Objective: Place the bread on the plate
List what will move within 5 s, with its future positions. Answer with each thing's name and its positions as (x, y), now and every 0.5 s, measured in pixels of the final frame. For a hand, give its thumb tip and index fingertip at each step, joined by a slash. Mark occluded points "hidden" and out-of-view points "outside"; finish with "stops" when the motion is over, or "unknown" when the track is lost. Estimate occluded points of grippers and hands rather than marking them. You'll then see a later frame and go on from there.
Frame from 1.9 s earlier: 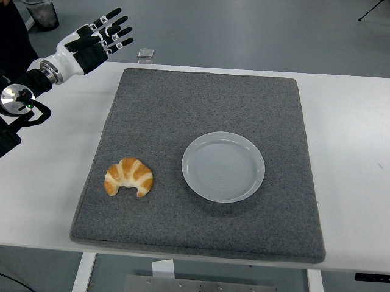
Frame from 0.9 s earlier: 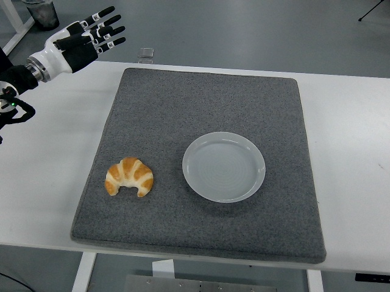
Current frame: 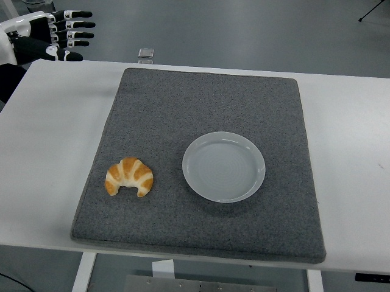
croissant: (129, 176) (129, 176) (129, 176) (129, 176) (129, 176) (129, 176) (129, 176) (128, 176) (127, 171) (122, 139) (120, 83)
black and white robot hand: (82, 58)/(92, 14) (102, 112)/(131, 62) (106, 160)/(146, 113) (115, 178)/(148, 131) (123, 186)/(156, 143) (132, 192)/(164, 151) (132, 193)/(162, 158) (132, 189)/(153, 171) (132, 182)/(151, 168) (128, 150)/(146, 135) (128, 97)/(147, 80)

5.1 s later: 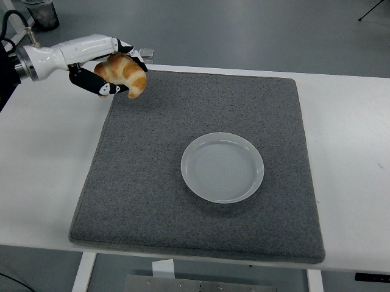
croissant: (120, 74) (134, 43) (197, 64) (218, 117) (217, 146) (218, 159) (219, 165) (220, 163) stops
black and white robot hand: (129, 88)/(147, 71) (142, 59)/(163, 40) (202, 80)/(228, 64) (221, 128)/(245, 120) (220, 155)/(242, 148) (220, 167)/(241, 161) (221, 174)/(243, 165) (216, 170)/(250, 148) (207, 145)/(246, 99) (194, 98)/(215, 42) (163, 58)/(164, 7)

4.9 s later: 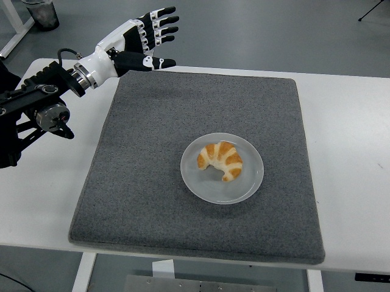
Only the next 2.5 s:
black and white robot hand: (175, 63)/(175, 9) (129, 44)/(129, 1) (113, 44)/(104, 15) (121, 50)/(111, 29) (123, 52)/(112, 35) (119, 48)/(108, 31)

